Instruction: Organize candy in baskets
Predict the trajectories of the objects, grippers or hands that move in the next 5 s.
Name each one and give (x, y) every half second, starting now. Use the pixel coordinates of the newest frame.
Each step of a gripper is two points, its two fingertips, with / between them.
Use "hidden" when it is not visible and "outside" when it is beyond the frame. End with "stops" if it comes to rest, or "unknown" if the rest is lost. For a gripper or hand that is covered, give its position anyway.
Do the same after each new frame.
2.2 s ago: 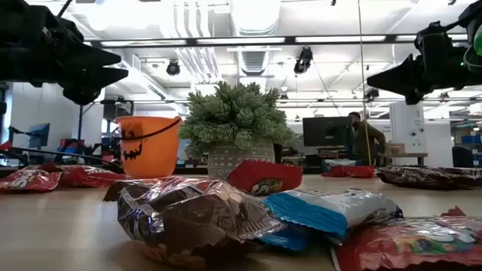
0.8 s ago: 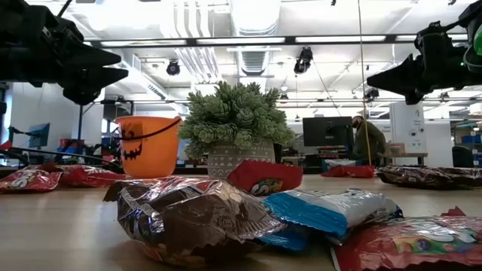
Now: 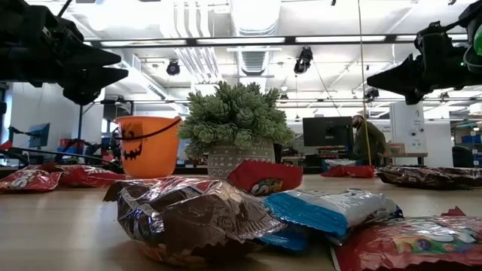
robot's left gripper: (127, 72)/(121, 61) (127, 72)/(121, 61) (127, 72)/(121, 60) (127, 72)/(121, 60) (127, 72)/(121, 60) (127, 73)/(121, 61) (127, 75)/(120, 63) (127, 74)/(120, 62) (128, 64)/(123, 53) (131, 70)/(126, 60) (133, 63)/(130, 51)

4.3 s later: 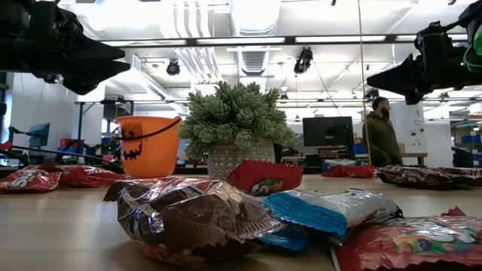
robot's left gripper: (130, 66)/(125, 56) (133, 65)/(130, 53) (132, 52)/(129, 40) (132, 47)/(129, 36) (132, 47)/(130, 36) (131, 42)/(128, 31) stops

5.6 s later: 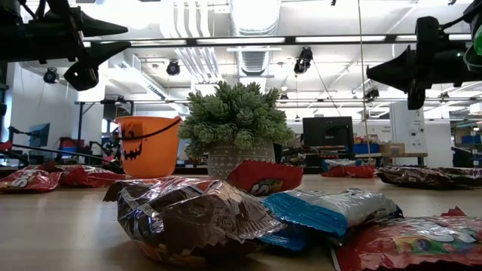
robot's left gripper: (131, 42)/(129, 31) (131, 41)/(128, 28) (125, 22)/(118, 2) (121, 10)/outside (117, 11)/outside (108, 5)/outside (114, 25)/(112, 14) (135, 22)/(134, 10) stops
robot's right gripper: (363, 86)/(363, 87) (361, 80)/(361, 81) (350, 57)/(350, 58) (323, 16)/(324, 22) (312, 41)/(317, 50) (321, 74)/(329, 76) (335, 112)/(341, 111) (339, 136)/(347, 137) (336, 154)/(343, 153) (341, 166)/(348, 164) (346, 172)/(351, 170)

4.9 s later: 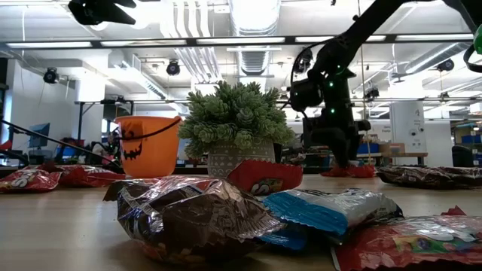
blue and white candy packet: (343, 164) (346, 160) (320, 137) (293, 113) (267, 90) hidden hidden hidden hidden hidden hidden
robot's left gripper: (137, 22)/(137, 10) (137, 22)/(137, 10) (137, 22)/(137, 10) (137, 22)/(138, 9) (138, 21)/(138, 8) (134, 6)/outside (102, 24)/(102, 9) (88, 70)/(87, 58) (90, 108)/(91, 95) (87, 130)/(88, 120) (96, 147)/(97, 139)
robot's right gripper: (344, 171)/(351, 169) (347, 167)/(348, 167) (330, 137)/(330, 137) (276, 92)/(277, 92) (265, 95)/(266, 96) (258, 90)/(265, 96) (261, 86)/(268, 92) (281, 71)/(288, 77) (292, 49)/(299, 56) (298, 49)/(305, 55) (306, 47)/(313, 51)

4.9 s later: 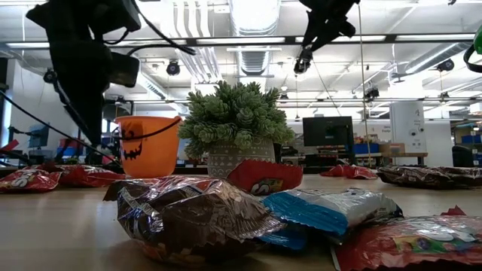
red candy packet: (92, 177) (92, 177) (92, 178) (104, 147) (116, 116) (130, 57) (132, 69) (148, 77) (155, 88) hidden hidden
robot's left gripper: (98, 143)/(98, 135) (94, 166)/(95, 163) (86, 183)/(90, 185) (93, 174)/(93, 174) (121, 120)/(121, 120) (134, 60)/(134, 60) (138, 71)/(138, 71) (153, 80)/(153, 80) (157, 89)/(159, 87) (148, 92)/(151, 88) (149, 71)/(150, 66)
robot's right gripper: (304, 48)/(311, 52) (312, 47)/(319, 51) (314, 43)/(321, 47) (314, 42)/(321, 46) (314, 42)/(321, 47) (316, 44)/(323, 48) (317, 45)/(325, 50) (319, 46)/(326, 51) (319, 46)/(327, 51) (322, 47)/(329, 52) (340, 57)/(349, 61)

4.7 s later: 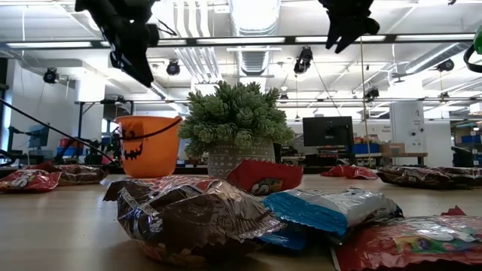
robot's left gripper: (150, 85)/(152, 80) (150, 61)/(150, 55) (137, 40)/(136, 32) (136, 42)/(133, 34) (134, 39)/(131, 31) (133, 38)/(130, 30) (117, 25)/(113, 10) (86, 8)/outside outside (101, 20)/outside (72, 34)/(46, 8)
robot's right gripper: (329, 51)/(337, 55) (344, 66)/(354, 69) (352, 75)/(363, 82) (357, 83)/(371, 91) (369, 118)/(385, 125) (302, 54)/(316, 73) (296, 63)/(309, 77) (324, 50)/(334, 63) (332, 38)/(342, 51) (328, 43)/(339, 55) (328, 44)/(339, 55)

